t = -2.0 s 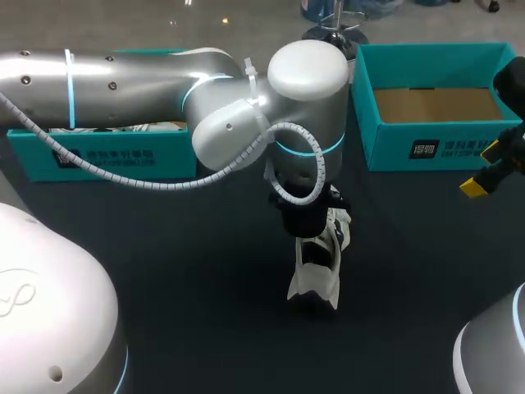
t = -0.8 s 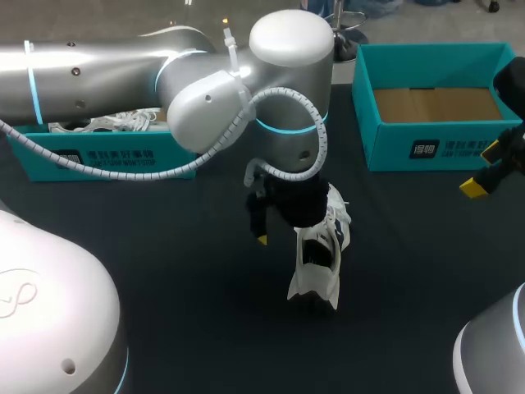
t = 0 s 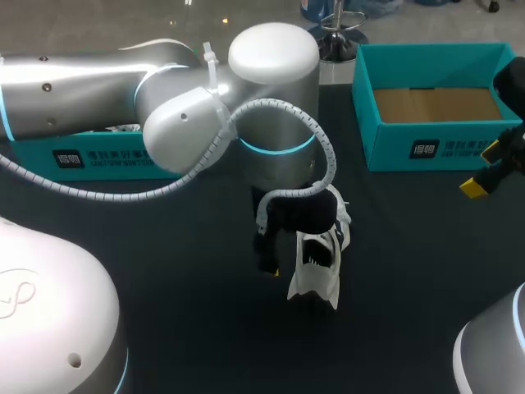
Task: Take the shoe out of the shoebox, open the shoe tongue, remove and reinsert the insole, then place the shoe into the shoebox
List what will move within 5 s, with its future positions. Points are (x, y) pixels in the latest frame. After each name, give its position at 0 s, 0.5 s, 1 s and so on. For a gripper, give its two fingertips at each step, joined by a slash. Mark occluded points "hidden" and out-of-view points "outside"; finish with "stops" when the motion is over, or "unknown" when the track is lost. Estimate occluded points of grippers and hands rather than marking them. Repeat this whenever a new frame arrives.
white sneaker with black logo: (319, 247) (319, 247) (319, 247) (319, 247) (320, 244) (319, 235) (316, 210) (312, 182) (301, 173) (262, 125) (188, 73)
left gripper: (277, 277)/(301, 230) (293, 286)/(306, 236) (309, 297)/(319, 247) (313, 307)/(321, 260) (313, 299)/(317, 277) (310, 291)/(312, 279) (305, 268)/(308, 257) (303, 242)/(305, 231) (290, 230)/(293, 219) (242, 164)/(246, 152) (173, 99)/(177, 89)

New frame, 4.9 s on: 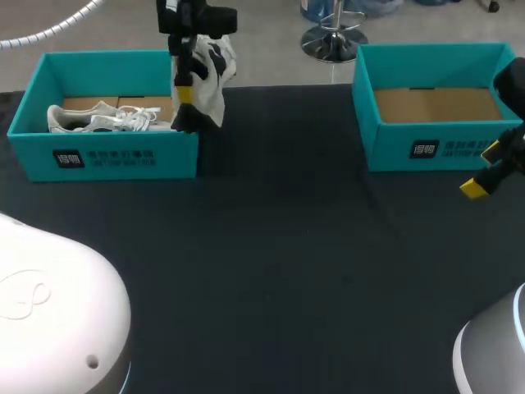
white sneaker with black logo: (203, 76) (130, 62) (126, 65) (111, 46) (84, 26) (85, 25) (89, 27) (95, 34) (104, 50) (108, 70) (109, 75)
left gripper: (185, 103)/(189, 93) (121, 82)/(125, 72) (117, 85)/(121, 75) (94, 71)/(98, 62) (65, 48)/(71, 41) (64, 47)/(71, 39) (59, 46)/(66, 39) (50, 50)/(59, 43) (41, 55)/(53, 50) (38, 55)/(50, 53) (38, 55)/(50, 55)

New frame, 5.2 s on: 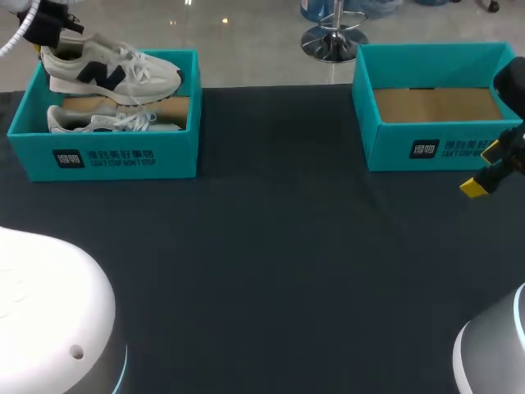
white sneaker with black logo: (110, 72) (110, 68) (113, 70) (117, 81) (122, 92) (123, 95) stops
left gripper: (39, 56)/(51, 55) (41, 53)/(52, 52) (45, 56)/(56, 55) (51, 70)/(63, 68) (59, 81)/(70, 78) (62, 85)/(74, 82) (59, 85)/(79, 85) (42, 67)/(83, 79) (33, 64)/(78, 76) (29, 72)/(74, 83) (27, 89)/(71, 98)

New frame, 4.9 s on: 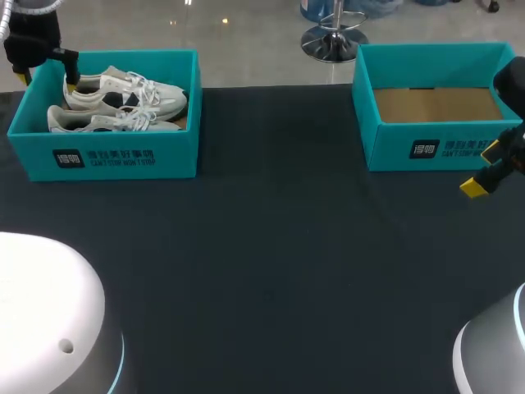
white sneaker with black logo: (114, 130) (114, 130) (114, 130) (115, 130) (115, 126) (106, 100) (95, 58) (98, 45) (122, 53) (192, 94) (250, 158)
left gripper: (26, 85)/(71, 95) (31, 104)/(74, 111) (38, 118)/(73, 122) (45, 122)/(65, 124) (48, 120)/(57, 119) (34, 92)/(43, 90) (17, 46)/(28, 44) (18, 32)/(29, 30) (42, 42)/(52, 40) (106, 80)/(117, 78) (162, 143)/(174, 140)

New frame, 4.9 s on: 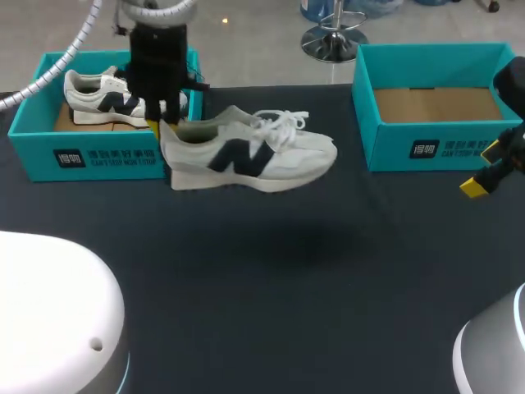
white sneaker with black logo: (247, 154) (260, 176) (273, 199) (286, 222) (283, 237) (281, 253) stops
left gripper: (159, 139)/(171, 136) (174, 160)/(185, 157) (189, 180)/(200, 178) (203, 201)/(215, 199) (204, 220)/(217, 219) (205, 240)/(219, 239) (174, 235)/(200, 228) (142, 231)/(181, 218) (111, 227)/(162, 208) (107, 235)/(145, 203) (114, 237)/(134, 196)

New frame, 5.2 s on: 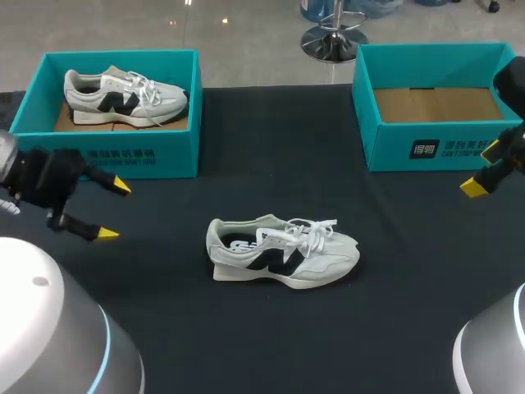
left gripper: (120, 236)/(131, 192) (123, 247)/(131, 202) (127, 259)/(131, 213) (157, 264)/(162, 220) (185, 270)/(190, 227) (202, 274)/(205, 232) (214, 273)/(215, 231) (219, 272)/(220, 231) stops

